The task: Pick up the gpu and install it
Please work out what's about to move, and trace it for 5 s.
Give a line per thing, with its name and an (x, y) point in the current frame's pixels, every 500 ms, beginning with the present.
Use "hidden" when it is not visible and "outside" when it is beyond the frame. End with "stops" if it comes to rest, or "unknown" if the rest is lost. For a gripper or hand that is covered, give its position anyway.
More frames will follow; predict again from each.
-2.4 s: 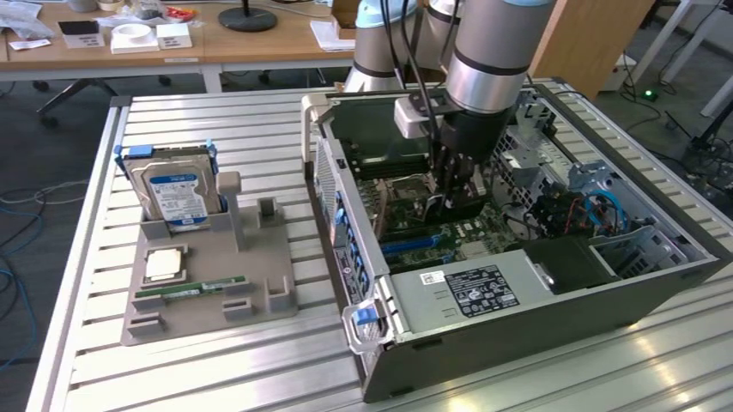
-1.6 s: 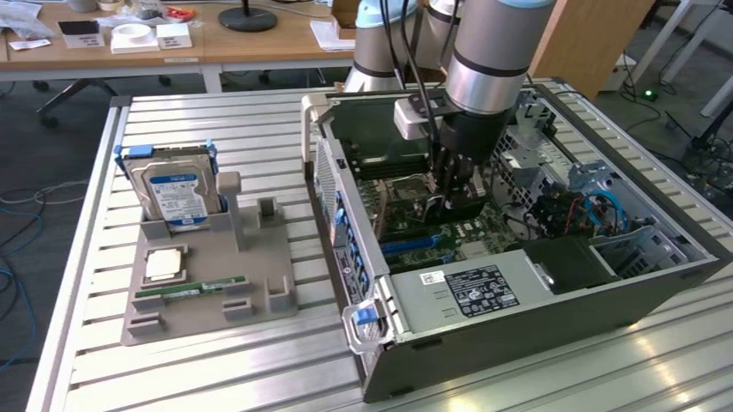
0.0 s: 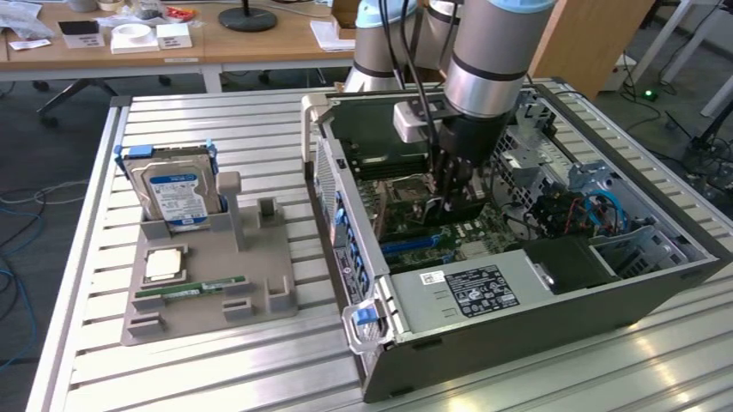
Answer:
graphics card: (428, 214) (426, 215) (424, 217) (422, 218) (420, 220) (418, 221) stops

